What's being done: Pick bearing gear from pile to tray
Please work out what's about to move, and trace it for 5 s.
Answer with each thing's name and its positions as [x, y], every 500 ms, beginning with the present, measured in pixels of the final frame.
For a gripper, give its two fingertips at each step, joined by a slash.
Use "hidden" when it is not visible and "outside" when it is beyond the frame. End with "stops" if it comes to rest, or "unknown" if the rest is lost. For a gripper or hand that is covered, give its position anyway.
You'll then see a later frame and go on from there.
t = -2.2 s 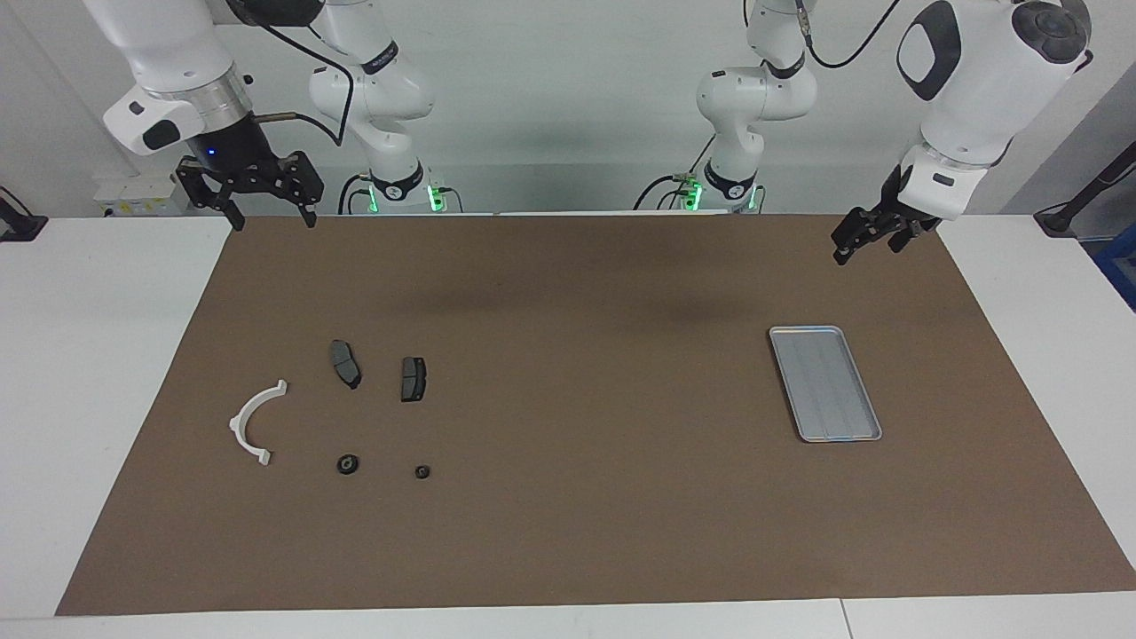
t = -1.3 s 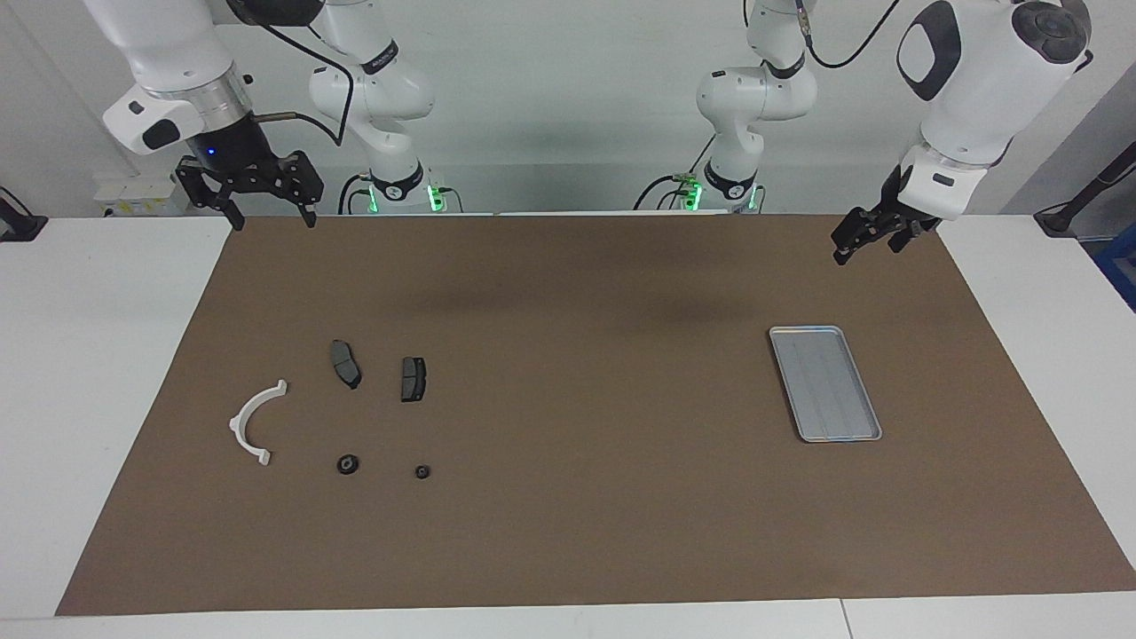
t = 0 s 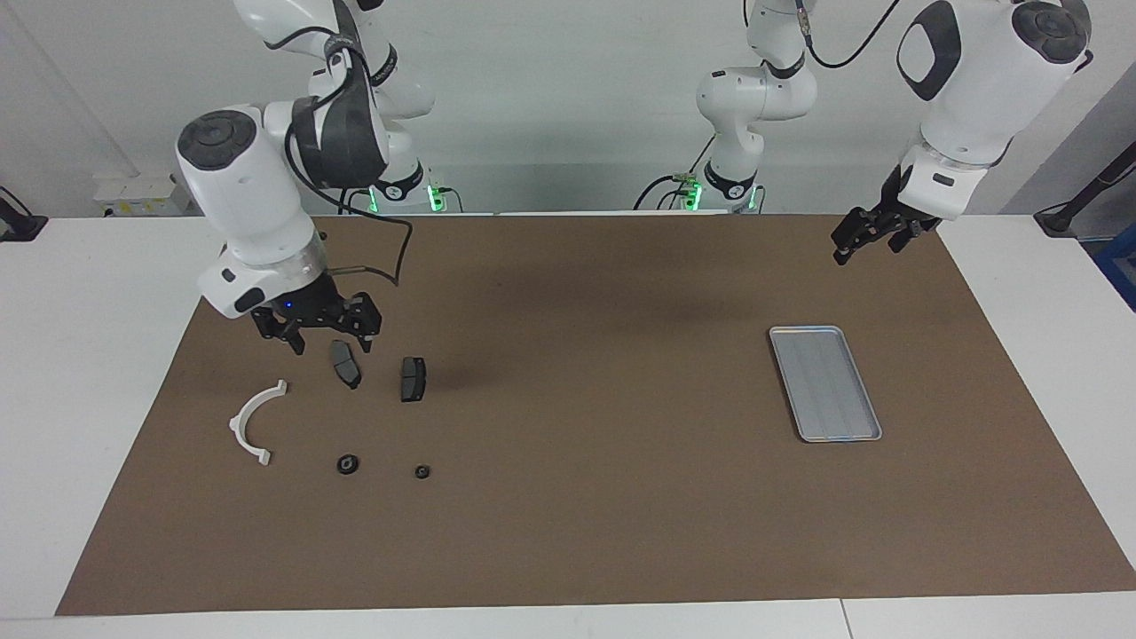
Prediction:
small black bearing gear: [422, 472] [422, 472] [422, 472] [422, 472] [422, 472] [422, 472] [422, 473] [422, 474] [421, 468] [456, 420] [562, 341]
robot's right gripper: [304, 350]/[365, 349] [351, 403]/[408, 403] [373, 434]/[423, 441] [382, 455]/[432, 465] [395, 461]/[442, 472] [395, 464]/[440, 474] [399, 469]/[437, 478] [408, 474]/[429, 479] [412, 476]/[424, 479] [418, 411]/[431, 415] [562, 329]/[574, 336]

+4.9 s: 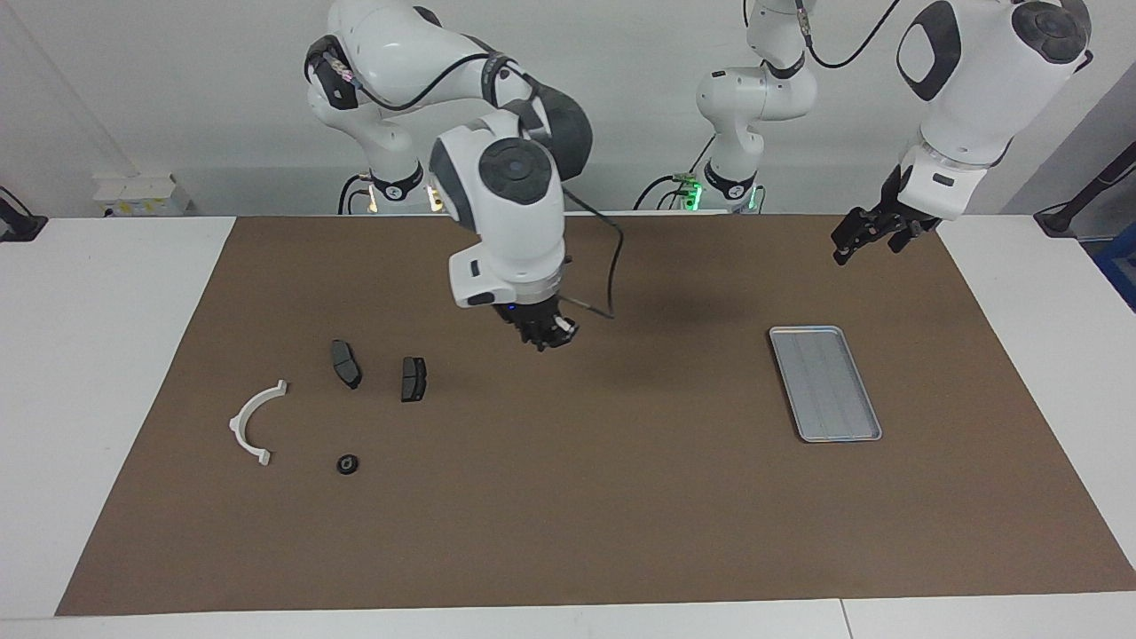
small black bearing gear: [541, 344] [622, 334] [640, 366] [642, 373] [641, 376] [641, 378] [641, 378] [641, 378] hidden hidden hidden
robot's left gripper: [842, 260]/[893, 247] [842, 260]/[893, 247] [842, 260]/[893, 247] [842, 260]/[893, 247] [842, 260]/[893, 247] [842, 260]/[893, 247] [806, 271]/[856, 257] [691, 332]/[736, 316] [629, 387]/[671, 369] [631, 395]/[668, 377] [625, 391]/[658, 376]
robot's right gripper: [527, 340]/[540, 347] [613, 328]/[624, 336] [634, 366]/[643, 373] [635, 377]/[645, 384] [627, 375]/[646, 389] [559, 372]/[599, 403] [392, 414]/[449, 425] [309, 454]/[366, 457] [309, 455]/[361, 458] [316, 455]/[368, 458] [319, 459]/[370, 462]

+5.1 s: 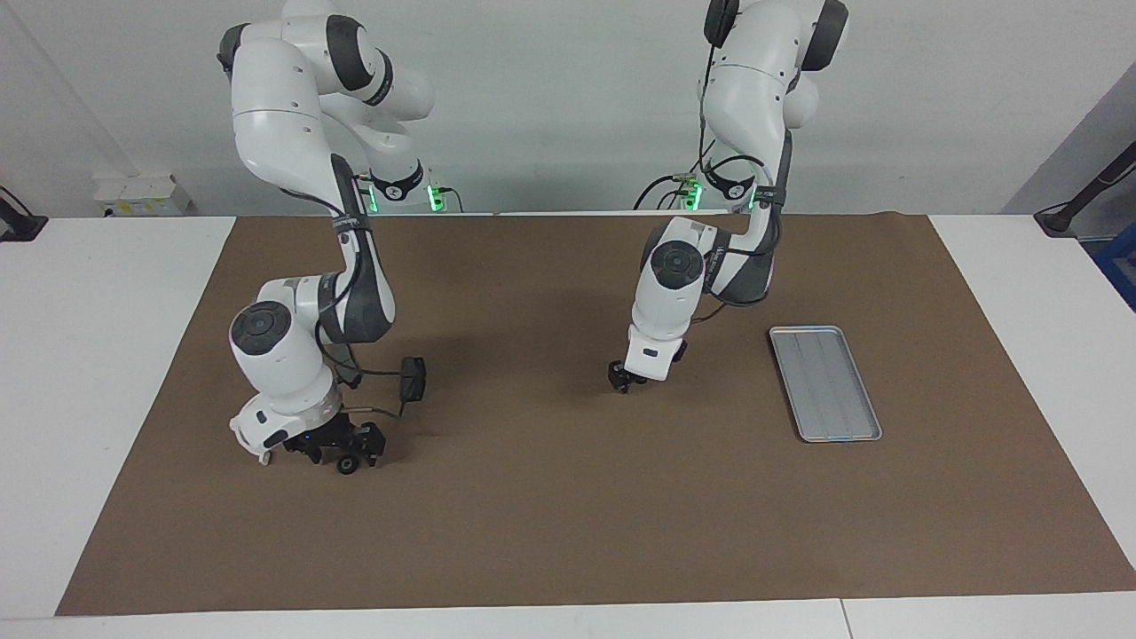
small black bearing gear: hidden [637, 381] [675, 375] [796, 351] [810, 353] stops
larger black bearing gear: [348, 463] [348, 463] [348, 463] [346, 465] [368, 415] [465, 361] [577, 337] [611, 364] [615, 386] stops
robot's left gripper: [625, 391]/[657, 376] [637, 387]/[648, 382] [678, 379]/[689, 374] [795, 354]/[807, 353] [811, 358]/[823, 359] [811, 357]/[822, 358] [815, 356]/[826, 356] [813, 356]/[825, 356] [810, 357]/[821, 357] [801, 357]/[838, 356] [790, 364]/[836, 361]
robot's right gripper: [319, 459]/[370, 462] [323, 460]/[369, 462] [332, 463]/[359, 464] [335, 464]/[354, 465] [342, 426]/[363, 427] [463, 349]/[482, 356] [583, 322]/[600, 332] [609, 363]/[624, 374] [610, 385]/[624, 394] [597, 382]/[620, 399] [548, 378]/[590, 407]

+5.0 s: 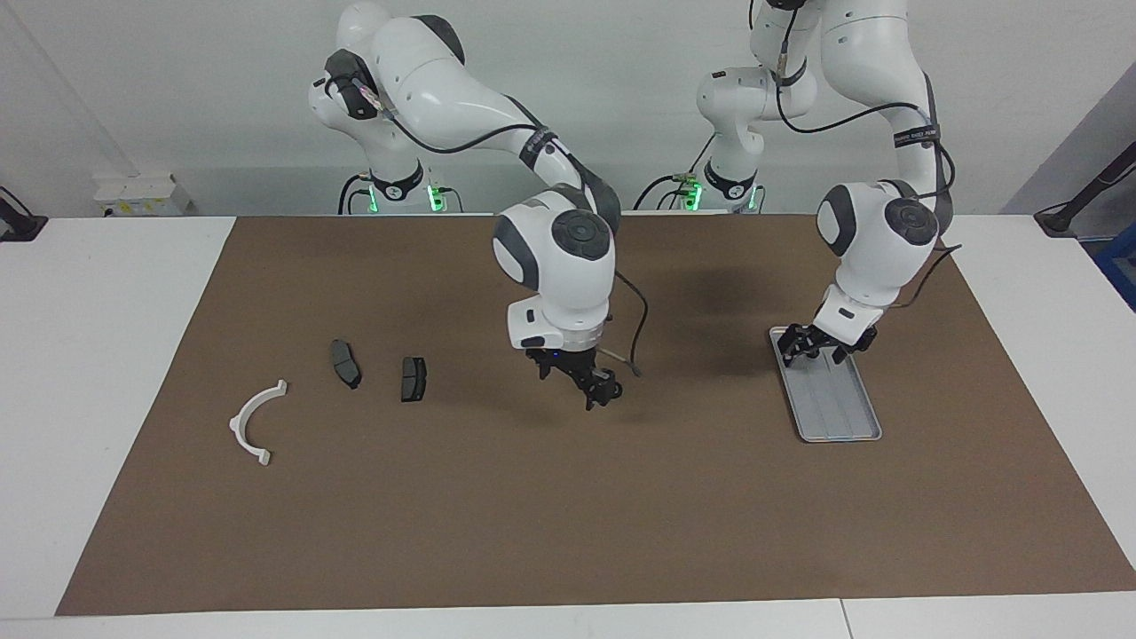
larger black bearing gear: [612, 389] [612, 389] hidden hidden hidden hidden [657, 396] [766, 399] [822, 399] stops
robot's left gripper: [789, 364]/[835, 361] [664, 369]/[704, 351] [600, 399]/[640, 378] [600, 409]/[635, 388] [600, 406]/[628, 389] [602, 405]/[625, 391] [621, 405]/[635, 396] [794, 401]/[811, 396] [817, 408]/[833, 404] stops
robot's right gripper: [545, 378]/[588, 406] [410, 362]/[468, 379] [319, 362]/[383, 368] [309, 351]/[376, 352] [261, 307]/[330, 304] [241, 239]/[312, 238] [232, 226]/[300, 226] [236, 226]/[304, 226] [239, 228]/[306, 227] stops

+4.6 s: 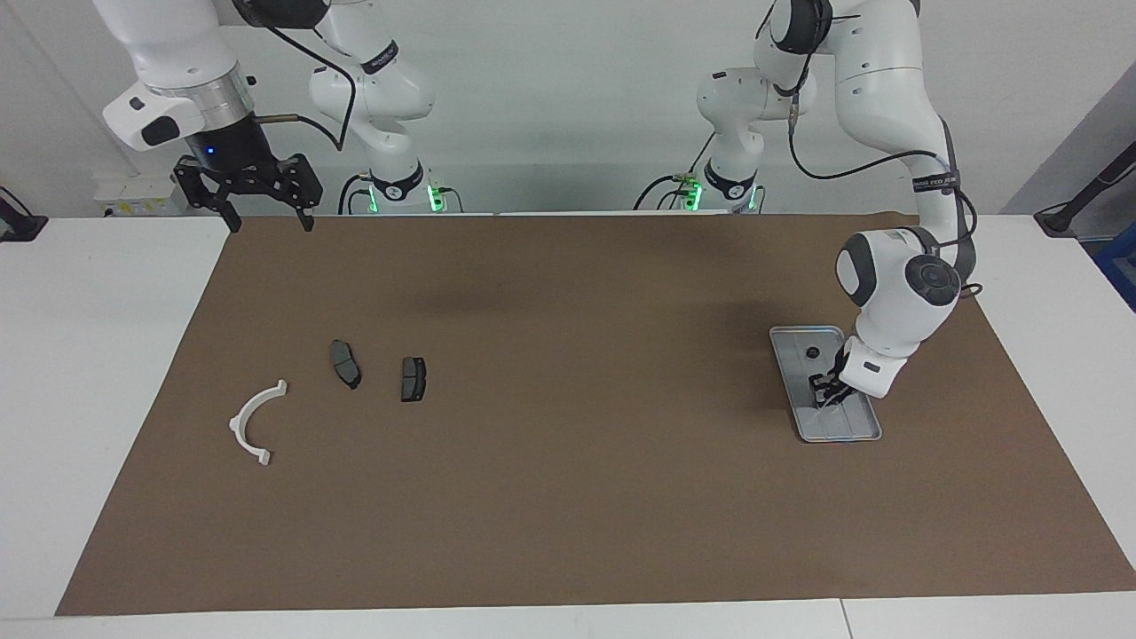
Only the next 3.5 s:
robot's left gripper: [823, 403]/[839, 400] [820, 402]/[836, 398] [834, 380]/[881, 369] [849, 277]/[901, 266] [843, 265]/[895, 256] [846, 257]/[899, 248] [852, 254]/[906, 245] [858, 252]/[912, 243]

